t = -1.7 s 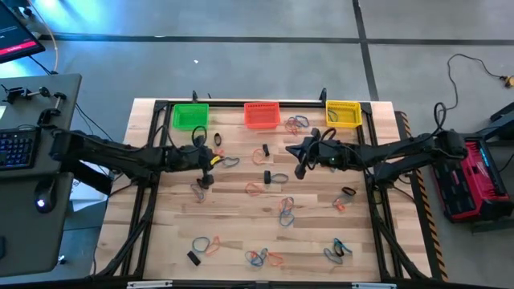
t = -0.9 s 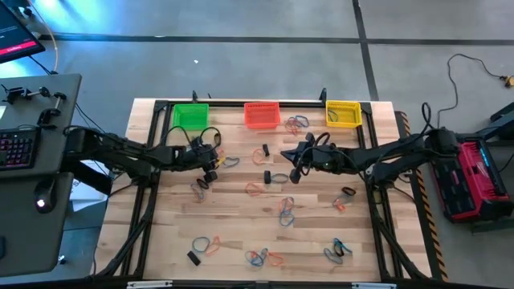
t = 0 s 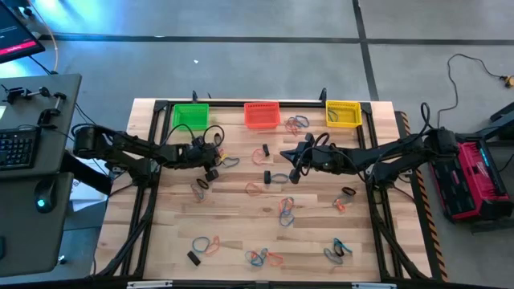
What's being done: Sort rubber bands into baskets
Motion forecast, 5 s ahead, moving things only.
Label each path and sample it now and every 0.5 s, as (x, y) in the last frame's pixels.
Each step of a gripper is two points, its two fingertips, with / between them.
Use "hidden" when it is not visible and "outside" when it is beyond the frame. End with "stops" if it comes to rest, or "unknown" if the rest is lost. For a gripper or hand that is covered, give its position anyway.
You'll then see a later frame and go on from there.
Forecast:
robot's left gripper: (218, 157)/(218, 159) (220, 157)/(220, 157) (217, 154)/(218, 156) (215, 149)/(217, 153) (217, 151)/(219, 155) (218, 154)/(219, 154) (216, 148)/(216, 148) (211, 137)/(211, 137) (199, 119)/(199, 119) (185, 113)/(185, 113) (188, 117)/(188, 117)

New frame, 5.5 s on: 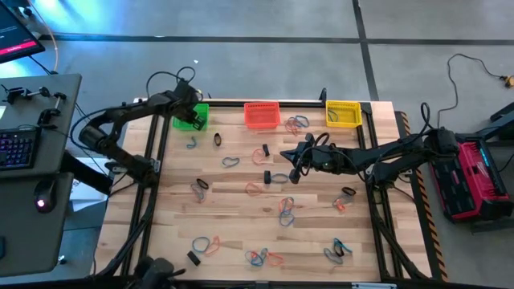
robot's left gripper: (193, 118)/(193, 118) (195, 117)/(195, 117) (193, 114)/(196, 116) (199, 105)/(203, 108) (216, 118)/(219, 122) (224, 134)/(226, 138) stops
robot's right gripper: (281, 153)/(281, 153) (281, 153)/(281, 153) (281, 153)/(281, 153) (281, 155)/(281, 155) (275, 166)/(275, 166) (267, 171)/(269, 165) (266, 177)/(270, 172) stops

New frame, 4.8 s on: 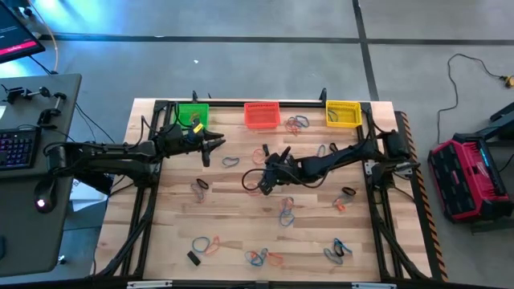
robot's right gripper: (263, 175)/(267, 171) (265, 176)/(267, 174) (265, 159)/(265, 158) (267, 124)/(267, 124) (265, 112)/(265, 112) (261, 115)/(261, 115) (262, 118)/(262, 118) (261, 119)/(262, 119) (256, 118)/(261, 114) (250, 115)/(250, 115) (249, 118)/(249, 118)

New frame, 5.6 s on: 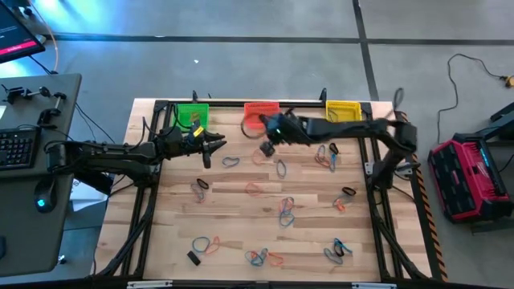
robot's left gripper: (225, 137)/(227, 142) (225, 137)/(227, 142) (225, 138)/(227, 142) (225, 138)/(227, 142) (225, 138)/(227, 142) (225, 138)/(227, 142) (228, 153)/(227, 158) (229, 160)/(228, 166) stops
robot's right gripper: (267, 134)/(267, 134) (283, 182)/(284, 182) (301, 216)/(301, 216) (313, 231)/(313, 231) (322, 244)/(322, 243) (323, 250)/(326, 242) (328, 253)/(331, 245) (328, 253)/(330, 246) (328, 253)/(328, 253) (312, 238)/(312, 238) (309, 176)/(309, 176)

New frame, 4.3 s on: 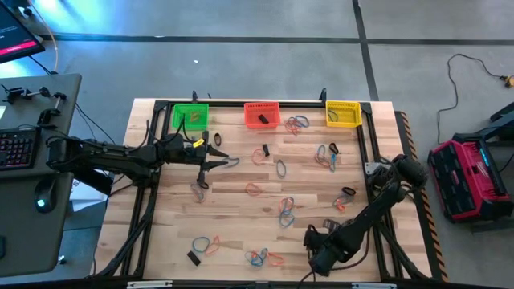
robot's right gripper: (319, 250)/(319, 250) (307, 199)/(307, 198) (312, 156)/(312, 156) (312, 144)/(312, 144) (312, 143)/(312, 143) (312, 145)/(312, 145) (309, 146)/(309, 146) (309, 146)/(309, 146) (328, 131)/(328, 131) (337, 106)/(337, 106) (341, 102)/(341, 102)

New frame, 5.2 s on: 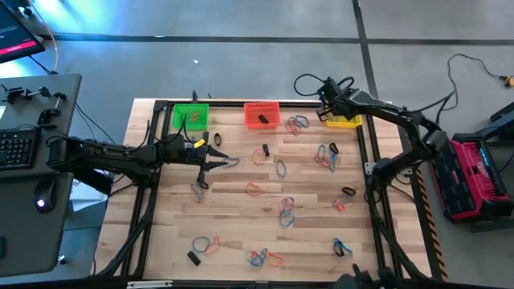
robot's right gripper: (337, 106)/(337, 106) (338, 110)/(338, 110) (341, 108)/(341, 108) (341, 109)/(343, 109) (339, 110)/(343, 109) (316, 110)/(316, 110) (296, 114)/(296, 114) (294, 117)/(294, 117) (292, 119)/(292, 119) (276, 131)/(276, 131) (271, 151)/(271, 151)

